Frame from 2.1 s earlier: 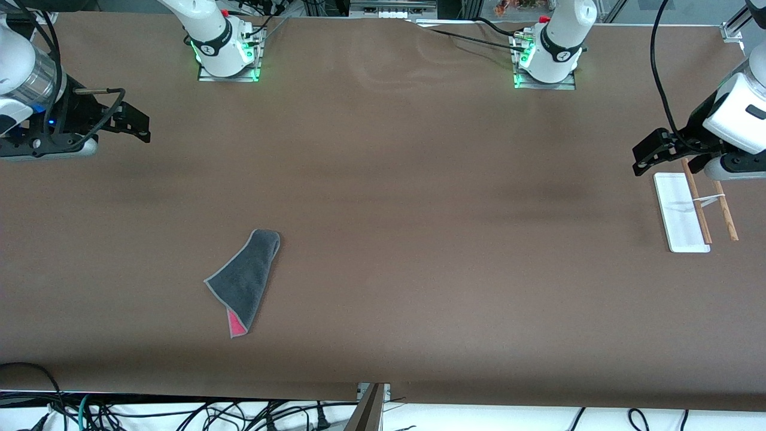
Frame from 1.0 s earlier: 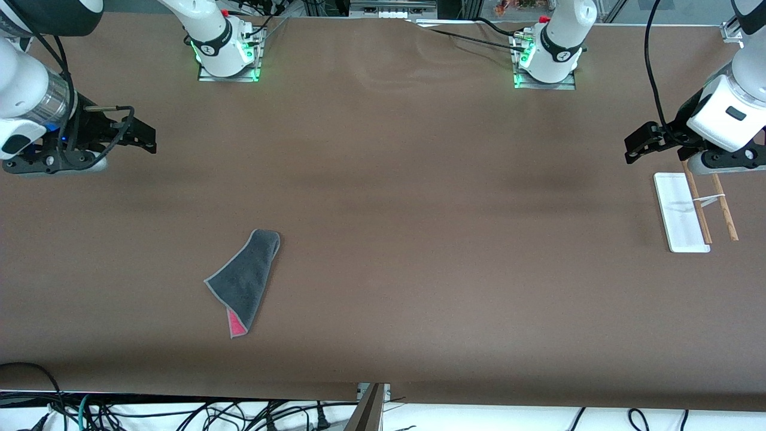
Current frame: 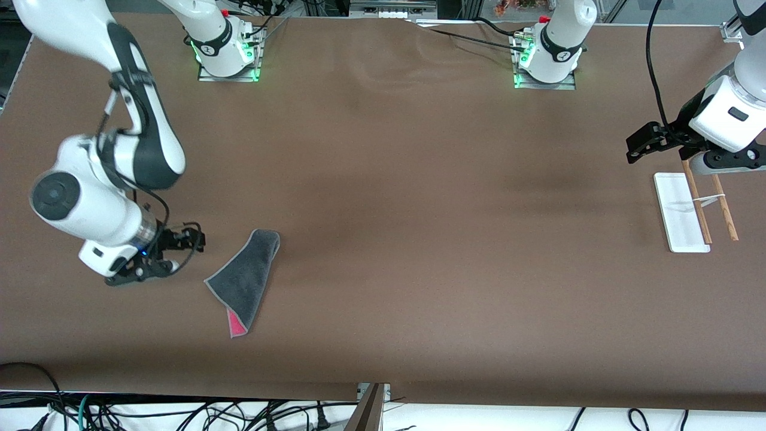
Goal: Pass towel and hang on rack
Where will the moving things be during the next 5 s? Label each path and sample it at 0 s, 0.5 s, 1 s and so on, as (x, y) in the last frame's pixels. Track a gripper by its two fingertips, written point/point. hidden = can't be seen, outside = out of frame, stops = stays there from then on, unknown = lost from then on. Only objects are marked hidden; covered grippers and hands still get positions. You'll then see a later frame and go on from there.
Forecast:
gray and pink towel: (245, 280) (245, 280) (245, 280) (245, 280) (245, 280) (246, 280) (248, 276) (269, 250) (335, 201) (395, 177) (426, 172)
robot's left gripper: (631, 158)/(679, 155) (630, 156)/(678, 152) (630, 156)/(678, 152) (630, 155)/(678, 151) (630, 154)/(677, 150) (630, 154)/(677, 150) (630, 154)/(677, 150) (630, 154)/(677, 150) (627, 149)/(674, 146) (607, 132)/(650, 146) (575, 137)/(604, 164)
robot's right gripper: (163, 259)/(200, 251) (185, 279)/(216, 271) (188, 283)/(217, 276) (198, 283)/(217, 278) (204, 282)/(213, 280) (209, 281)/(209, 281) (216, 270)/(217, 270) (256, 226)/(256, 226) (323, 182)/(324, 182) (384, 141)/(385, 142) (430, 126)/(430, 127)

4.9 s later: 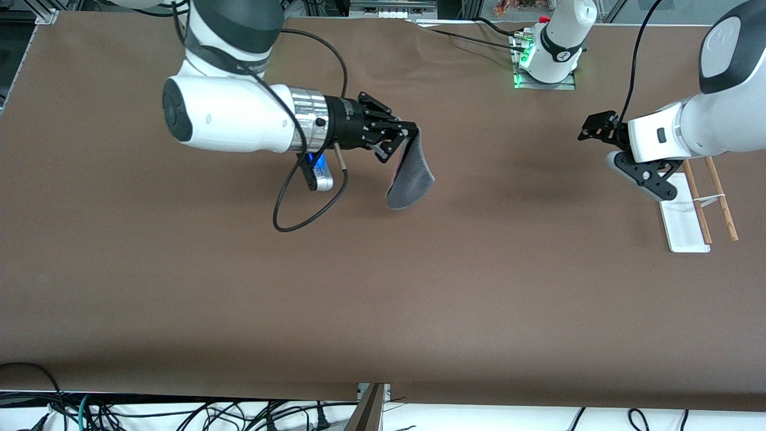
gray and pink towel: (410, 176) (459, 162) (468, 156) (470, 154) (469, 156) (489, 171) (509, 186) (534, 201) (658, 196) (700, 191) (703, 194)
robot's left gripper: (583, 136)/(615, 160) (555, 139)/(575, 173) (511, 139)/(527, 177) (494, 135)/(504, 176) (476, 156)/(481, 177) (479, 168)/(479, 168) (483, 169)/(484, 170) (566, 188)/(567, 189) (702, 177)/(702, 177) (752, 167)/(752, 168) outside
robot's right gripper: (415, 130)/(415, 131) (460, 116)/(461, 117) (478, 107)/(478, 108) (479, 107)/(479, 108) (480, 107)/(480, 108) (480, 107)/(481, 108) (472, 102)/(480, 126) (420, 133)/(432, 174) (351, 161)/(372, 193) (226, 157)/(261, 169) (115, 163)/(157, 164)

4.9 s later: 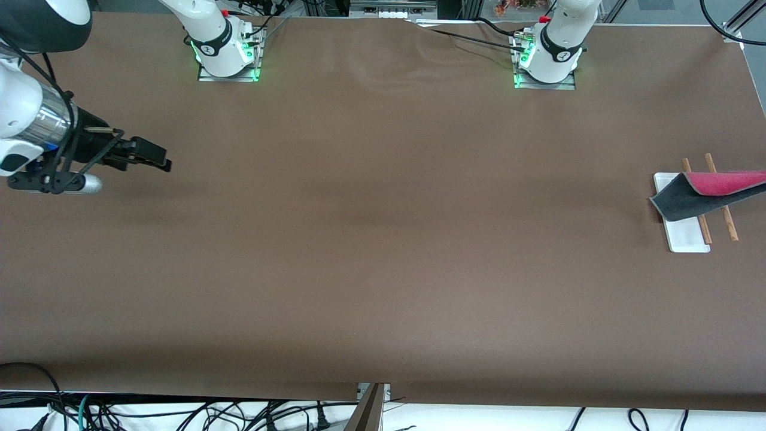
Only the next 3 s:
robot's left gripper: outside outside (758, 193)/(762, 197) outside outside (712, 177)/(754, 194) (642, 169)/(685, 177)
robot's right gripper: (127, 166)/(167, 167) (109, 161)/(154, 161) (104, 161)/(151, 161) (108, 162)/(155, 161) stops

